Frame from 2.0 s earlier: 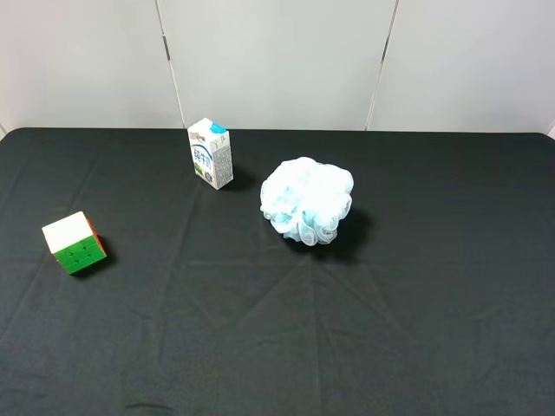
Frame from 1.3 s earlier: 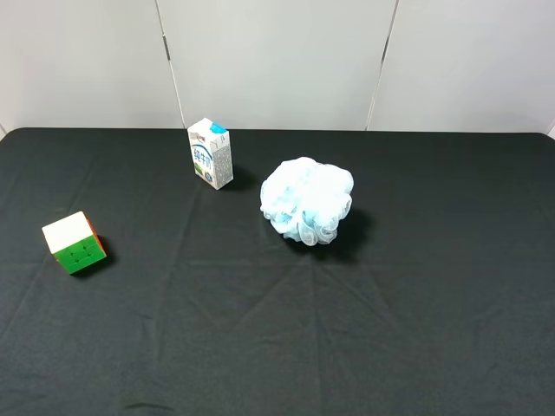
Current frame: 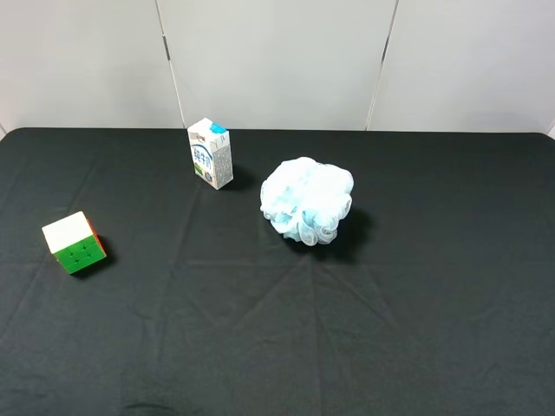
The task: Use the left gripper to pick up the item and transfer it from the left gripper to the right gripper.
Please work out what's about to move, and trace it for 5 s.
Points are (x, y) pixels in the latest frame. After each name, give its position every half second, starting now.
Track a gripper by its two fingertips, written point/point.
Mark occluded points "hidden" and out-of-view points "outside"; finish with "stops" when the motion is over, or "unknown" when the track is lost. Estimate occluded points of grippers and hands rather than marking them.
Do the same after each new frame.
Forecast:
Rubik's cube: (75, 243) (75, 243) (75, 243) (75, 243) (75, 243) (76, 243) (80, 239) (68, 224) (57, 210) (49, 207) (89, 196)
left gripper: outside (9, 199)/(0, 247) (49, 210)/(0, 253) (80, 219)/(1, 258) (109, 223)/(37, 261) (118, 228)/(54, 262) (104, 233)/(58, 253) (96, 218)/(43, 237) (87, 205)/(27, 221) (81, 204)/(15, 212) (117, 194)/(60, 203)

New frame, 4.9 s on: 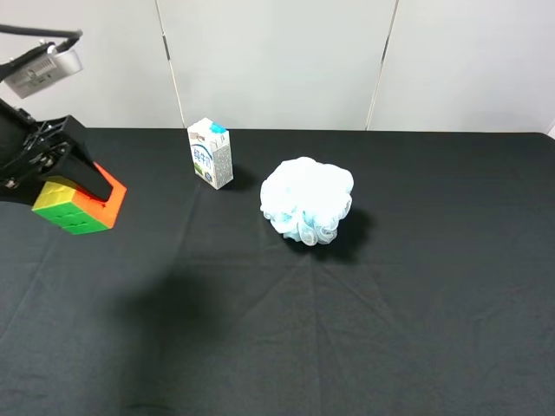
Rubik's cube: (80, 197) (138, 189) (195, 182) (223, 171) (230, 159) (233, 154) (233, 154) (232, 155) (230, 156) stops
left gripper: (108, 195)/(50, 205) (165, 187)/(111, 197) (221, 180)/(172, 189) (248, 168)/(201, 182) (256, 154)/(210, 175) (259, 148)/(213, 172) (259, 148)/(213, 172) (259, 149)/(213, 172) (258, 151)/(212, 174) (251, 152)/(204, 174) (236, 152)/(185, 170)
right gripper: outside outside (492, 205)/(553, 108) (431, 201)/(490, 105) (329, 194)/(382, 101) (246, 196)/(297, 101) (203, 202)/(255, 110) (192, 205)/(239, 119) (196, 199)/(234, 129) (198, 195)/(231, 135) (198, 196)/(231, 135)

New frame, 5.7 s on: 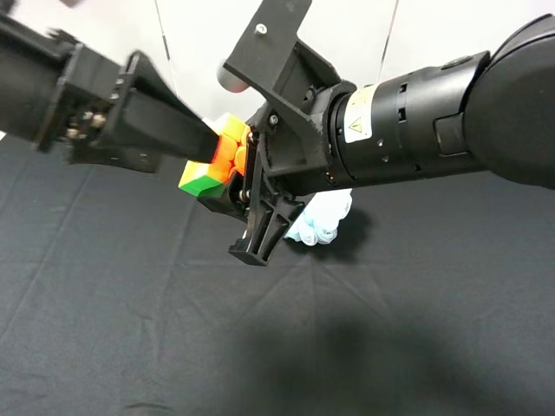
Rubik's cube: (225, 159) (225, 159) (224, 158) (224, 158) (226, 162) (229, 168) (253, 175) (292, 184) (366, 194) (431, 205) (420, 223)
left gripper: (215, 151)/(157, 165) (86, 151)/(9, 159) outside outside outside outside outside outside outside outside outside
right gripper: (197, 198)/(230, 136) (196, 198)/(229, 136) (196, 197)/(229, 136) (195, 196)/(229, 135) (197, 200)/(231, 140) (201, 206)/(235, 146) (227, 210)/(257, 153) (271, 213)/(296, 164) (345, 215)/(374, 177) (410, 218)/(443, 190) (400, 235)/(433, 208)

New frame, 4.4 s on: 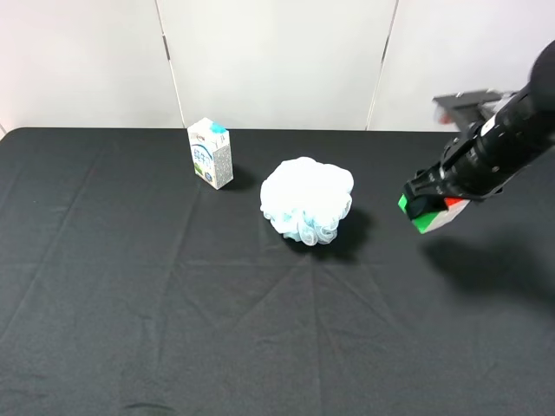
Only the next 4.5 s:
Rubik's cube: (433, 203) (421, 221) (414, 232) stops
right gripper: (411, 216)/(445, 188) (401, 234)/(433, 207) (393, 238)/(435, 206) (394, 236)/(440, 202) (415, 225)/(461, 192) (480, 216)/(518, 184) (552, 237)/(553, 204) outside outside outside

